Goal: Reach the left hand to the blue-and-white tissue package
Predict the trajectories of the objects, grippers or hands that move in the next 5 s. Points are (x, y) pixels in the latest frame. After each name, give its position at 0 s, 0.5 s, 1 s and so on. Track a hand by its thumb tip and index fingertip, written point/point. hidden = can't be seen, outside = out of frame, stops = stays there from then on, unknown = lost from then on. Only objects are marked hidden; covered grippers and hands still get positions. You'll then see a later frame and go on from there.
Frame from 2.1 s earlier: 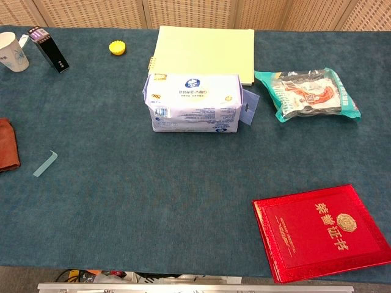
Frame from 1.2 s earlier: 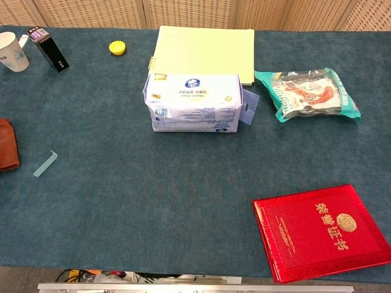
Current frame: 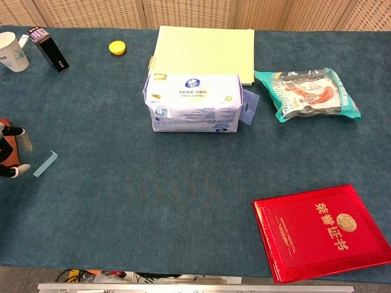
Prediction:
light blue sticky note strip: (46, 164) (46, 164) (46, 164) (46, 164) (46, 164) (46, 164) (46, 164) (45, 162) (45, 156) (52, 116) (87, 87)
left hand: (29, 166)/(31, 150) (40, 170)/(37, 156) (43, 169)/(39, 157) (45, 173)/(42, 161) (45, 174)/(43, 162) (47, 171)/(45, 162) (47, 167)/(46, 162) (46, 164)/(46, 161) (44, 157)/(43, 153) (51, 117)/(51, 113) (84, 88)/(86, 84)

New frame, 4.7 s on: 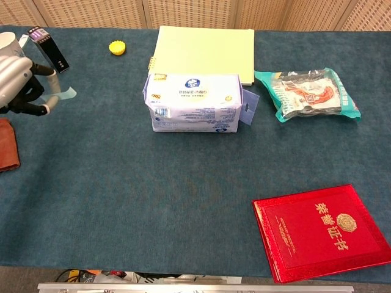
light blue sticky note strip: (59, 96) (106, 81) (132, 80) (150, 81) (155, 84) (155, 88) (154, 91) (155, 91) (157, 90) (159, 90) (163, 90)
left hand: (57, 98)/(57, 93) (103, 81)/(104, 78) (130, 80)/(131, 77) (147, 81)/(148, 78) (152, 84)/(154, 81) (152, 88)/(156, 84) (152, 92)/(159, 85) (155, 96)/(164, 90) (160, 102)/(168, 95) (162, 106)/(171, 98) (166, 105)/(173, 98)

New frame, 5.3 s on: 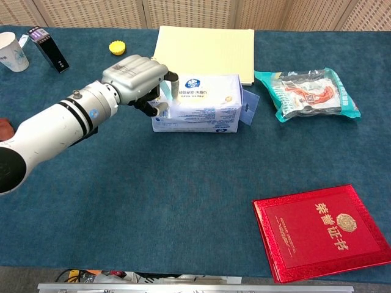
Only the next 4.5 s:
light blue sticky note strip: (164, 90) (158, 89) (155, 89) (157, 89) (160, 89) (160, 90) (160, 91) (159, 89) (155, 88) (155, 87)
left hand: (167, 105)/(175, 98) (162, 104)/(171, 96) (156, 103)/(164, 96) (161, 104)/(169, 97) (165, 104)/(173, 97) (166, 106)/(173, 99) (164, 107)/(172, 100) (160, 100)/(168, 93) (135, 85)/(144, 75) outside

